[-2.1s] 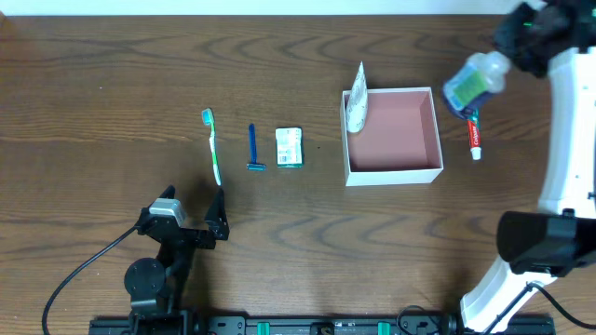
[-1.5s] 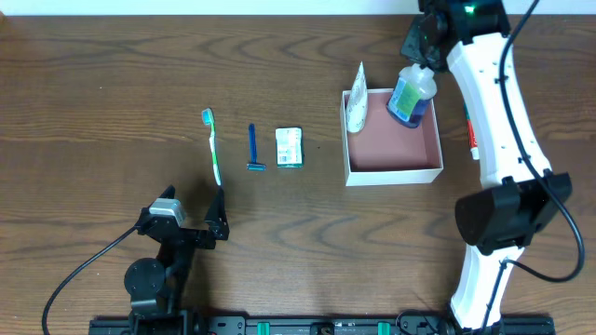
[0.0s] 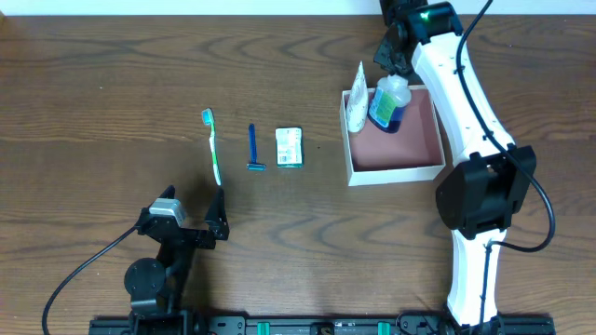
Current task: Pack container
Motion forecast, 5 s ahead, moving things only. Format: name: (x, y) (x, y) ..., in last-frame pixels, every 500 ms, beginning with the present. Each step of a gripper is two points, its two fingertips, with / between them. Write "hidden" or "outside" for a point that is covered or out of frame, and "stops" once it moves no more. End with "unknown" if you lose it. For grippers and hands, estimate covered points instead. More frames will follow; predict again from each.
white box with pink interior: (393, 135) (397, 123) stops
red and teal toothpaste tube: hidden hidden hidden (473, 129) (473, 129) (473, 129) (473, 129) (473, 129) (473, 129) (475, 129) (484, 98)
robot's right gripper: (397, 64)/(409, 70) (393, 67)/(408, 75) (388, 65)/(413, 77) (414, 45)/(456, 67) (530, 64)/(578, 95) (481, 98)/(524, 109) (468, 113)/(508, 121) (456, 137)/(495, 140) (463, 137)/(486, 139) (473, 138)/(476, 138) (485, 105)/(488, 105)

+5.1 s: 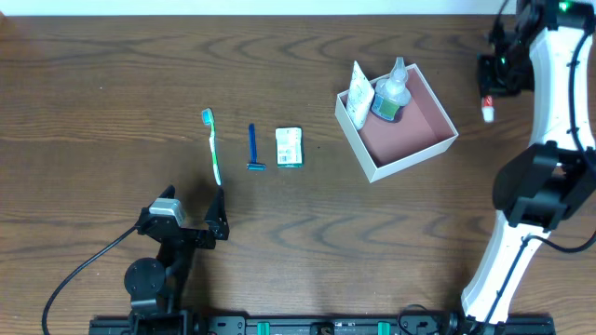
white box with pink interior: (397, 123) (397, 123) (397, 123) (397, 123) (397, 123) (395, 124) (393, 124) (384, 128) stops
white lotion tube: (359, 97) (359, 97) (359, 97) (359, 97) (359, 97) (359, 97) (357, 97) (348, 95) stops
red and teal toothpaste tube: (486, 91) (458, 106) (430, 121) (408, 133) (408, 133) (407, 135) (405, 136) (395, 143) stops
robot's right gripper: (480, 93)/(484, 93) (420, 81)/(428, 78) (425, 87)/(446, 81) (466, 91)/(466, 91) (452, 113)/(452, 113) (444, 124)/(444, 124) (444, 124)/(444, 124) (424, 116)/(425, 116) (458, 111)/(468, 113) (505, 87)/(551, 107) (503, 85)/(547, 107)

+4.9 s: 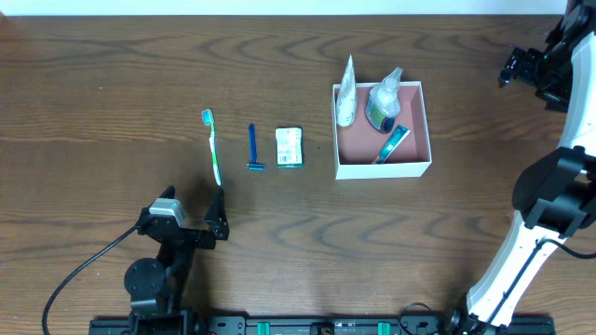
green and white packet: (289, 147) (289, 147) (289, 147) (289, 147) (289, 147) (289, 147) (289, 147) (289, 147) (289, 145) (289, 134) (289, 123)
robot's left gripper: (173, 187)/(219, 191) (175, 182)/(222, 188) (189, 148)/(235, 161) (229, 107)/(276, 120) (245, 135)/(287, 143) (254, 123)/(296, 130) (270, 132)/(310, 140) (271, 138)/(310, 145) (270, 146)/(308, 152) (278, 146)/(297, 149) (279, 133)/(298, 136)

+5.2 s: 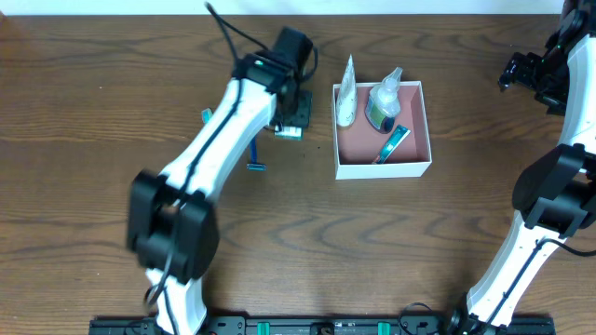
green and white packet: (290, 119) hidden hidden hidden hidden hidden (357, 139) stops
robot's left gripper: (280, 111)/(301, 114) (332, 97)/(354, 107) (389, 130)/(402, 148) (387, 129)/(397, 148) (376, 120)/(388, 141) (374, 117)/(390, 144) (290, 76)/(336, 109) (210, 111)/(256, 114) (225, 134)/(266, 137) (234, 144)/(274, 145) (236, 144)/(275, 145)

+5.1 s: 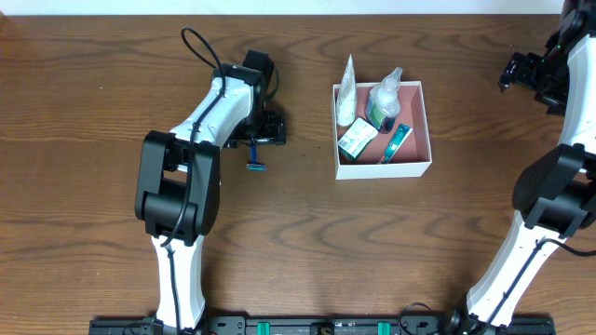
blue razor: (253, 148) (253, 148) (253, 148) (255, 149) (257, 145) (268, 130) (329, 87) hidden hidden (377, 136) (377, 136)
robot's left gripper: (236, 144)/(275, 144) (238, 146)/(274, 147) (248, 146)/(265, 147) (252, 146)/(261, 147) (255, 146)/(257, 146) (256, 125)/(257, 125) (349, 75)/(350, 76) (396, 111)/(397, 112) (385, 112)/(396, 123) (320, 84)/(362, 116) (177, 113)/(225, 110)

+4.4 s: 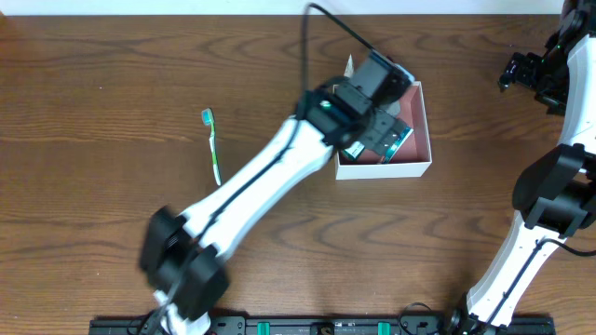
green and white toothbrush: (212, 146) (212, 146) (212, 146) (212, 146) (212, 146) (212, 146) (212, 146) (213, 146) (216, 131) (258, 82) (338, 90)
robot's left gripper: (350, 93)/(386, 126) (188, 100)/(238, 101) (183, 141)/(225, 134) (197, 153)/(237, 145) (196, 160)/(235, 152) (196, 158)/(235, 150) (201, 159)/(232, 152) (212, 156)/(221, 154) (216, 154)/(217, 154) (243, 68)/(244, 68) (378, 89)/(379, 90)

